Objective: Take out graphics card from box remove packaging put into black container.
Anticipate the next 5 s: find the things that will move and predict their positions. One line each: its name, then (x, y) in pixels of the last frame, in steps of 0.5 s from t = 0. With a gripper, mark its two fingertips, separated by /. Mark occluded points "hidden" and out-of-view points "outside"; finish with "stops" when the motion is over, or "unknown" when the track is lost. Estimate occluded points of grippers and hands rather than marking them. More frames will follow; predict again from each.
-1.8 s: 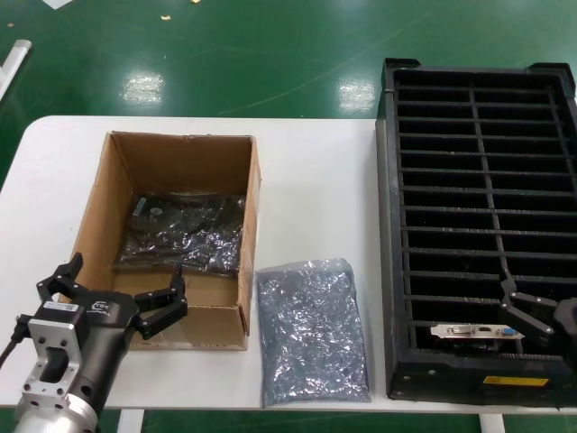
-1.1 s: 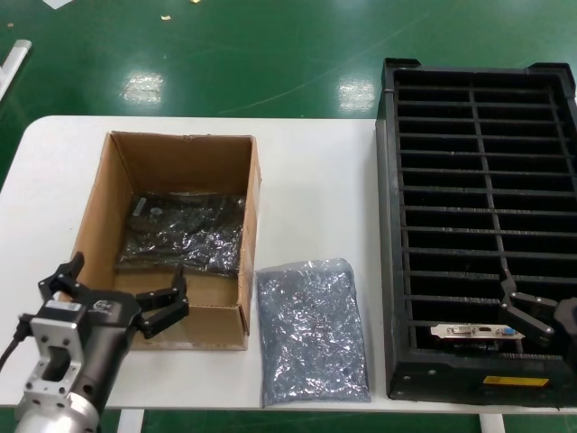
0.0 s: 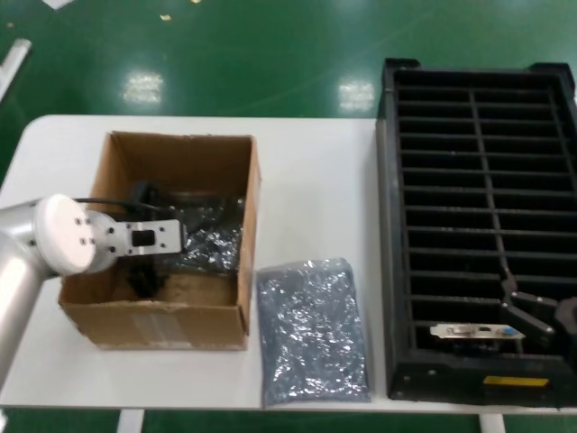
translucent anti-static bag: (183, 233) (183, 233) (185, 233) (188, 228) (193, 217) (197, 204) (195, 175) (183, 149) (206, 184) (231, 223) (232, 224)
graphics card with metal bracket: (176, 231) (176, 231) (178, 231) (180, 226) (185, 216) (187, 203) (184, 172) (168, 143) (185, 177) (206, 216) (206, 217)
robot's left gripper: (162, 198)/(169, 273) (160, 210)/(163, 280) (165, 210)/(168, 265) (168, 215)/(169, 243) (168, 212)/(169, 220) (177, 194)/(177, 199) (166, 145)/(166, 150) (137, 116)/(138, 121) (152, 141)/(154, 147) (181, 190)/(183, 195) (182, 190)/(184, 196)
robot's right gripper: (503, 273)/outside (503, 273)/outside (503, 273)/outside (503, 273)/outside (503, 273)/outside (503, 273)/outside (503, 273)/outside (503, 273)/outside (503, 273)/outside (503, 273)/outside (467, 248)/(564, 236)

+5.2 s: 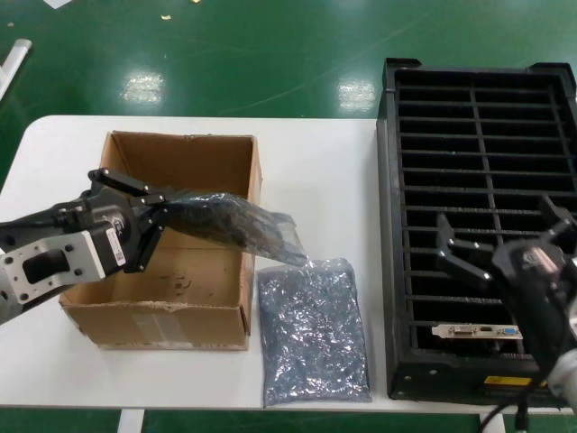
robot's right gripper: (439, 222)/(536, 205) (417, 206)/(498, 178) (367, 248)/(419, 212) (321, 257)/(338, 239) (304, 247)/(309, 241) (286, 240)/(289, 236) (267, 261)/(270, 257) (266, 227)/(269, 224) (253, 245)/(256, 241) (249, 251)/(256, 243) (228, 246)/(242, 231)

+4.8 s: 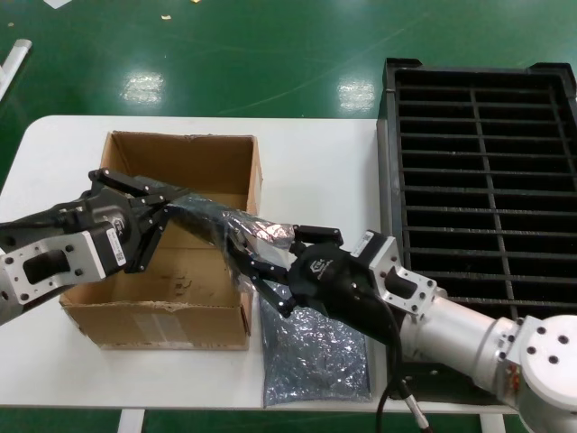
translucent anti-static bag: (225, 231) (225, 226) (227, 224) (229, 225) (228, 220) (232, 222) (234, 222) (237, 221) stops
graphics card with metal bracket: (198, 218) (198, 217) (201, 221) (210, 227) (233, 234) (294, 258) (356, 230) (417, 188) (445, 166) (444, 183) (457, 199)
robot's right gripper: (234, 254)/(250, 235) (232, 236)/(243, 224) (239, 247)/(246, 238) (250, 251)/(257, 242) (269, 251)/(276, 241) (345, 278)/(352, 267) (472, 234)/(481, 224) (494, 187)/(505, 180) (485, 177)/(495, 169) (488, 182)/(495, 172) (504, 200)/(510, 189)

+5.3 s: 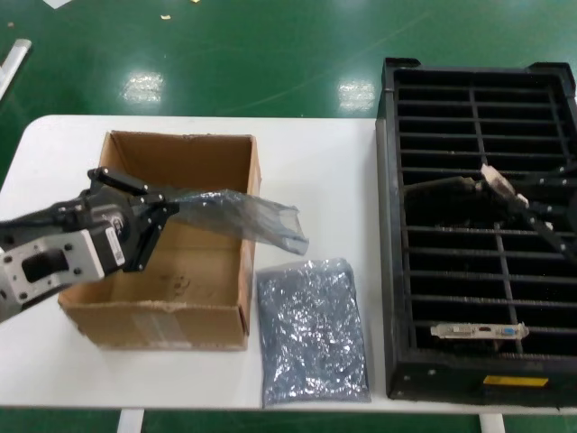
graphics card with metal bracket: (458, 201) (474, 265) (472, 286) (481, 289) (482, 292) (480, 293) (477, 294) (481, 295) (480, 300) (477, 311) (474, 323)
black slotted container: (487, 231) (487, 231) (487, 231) (487, 231) (487, 231) (487, 233) (487, 235) (487, 233) (487, 232) (486, 238) (485, 244)
robot's right gripper: (505, 202)/(511, 191) (516, 253)/(519, 241) (509, 272)/(511, 260) (519, 272)/(520, 260) (520, 277)/(520, 265) (511, 282)/(511, 270) (503, 292)/(503, 282) (509, 283)/(509, 273) (509, 289)/(509, 279) (501, 309)/(501, 299) (500, 314)/(500, 304)

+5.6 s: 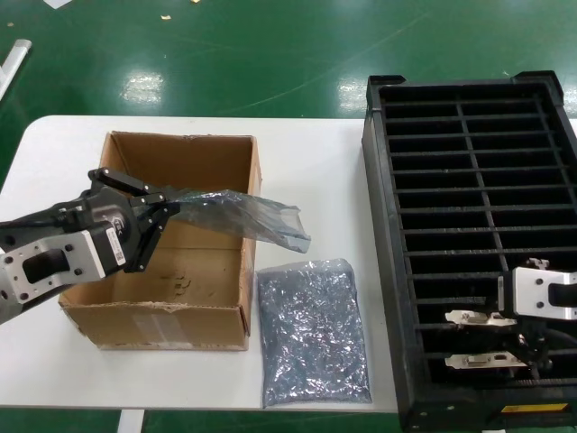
translucent anti-static bag: (240, 218) (240, 218) (283, 216) (343, 227) (334, 256) (327, 275) (320, 294) (316, 305) stops
robot's left gripper: (182, 190)/(184, 196) (182, 190)/(184, 196) (196, 192)/(198, 197) (306, 239)/(310, 243) (304, 263)/(309, 262) (298, 222)/(314, 218) (202, 89)/(248, 90) (207, 92)/(284, 106) (215, 108)/(302, 135) (196, 132)/(286, 160) (151, 177)/(242, 197)
robot's right gripper: (486, 334)/(486, 321) (491, 325)/(492, 299) (506, 245)/(538, 189) (506, 257)/(550, 179) (507, 263)/(557, 173) (507, 263)/(558, 173) (505, 263)/(557, 173) (458, 257)/(513, 170) (422, 241)/(489, 163) (420, 228)/(502, 166) (448, 232)/(541, 194)

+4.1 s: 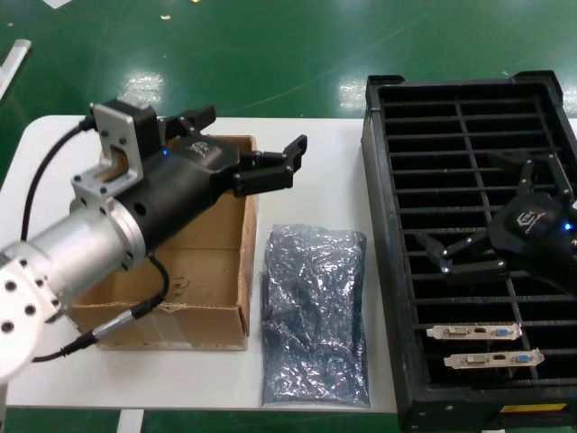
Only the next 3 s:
robot's left gripper: (214, 112)/(302, 140) (189, 139)/(279, 166) (140, 189)/(232, 207) (88, 254)/(183, 263) stops
robot's right gripper: (419, 238)/(489, 162) (424, 226)/(508, 169) (457, 235)/(551, 203) (497, 269)/outside stops

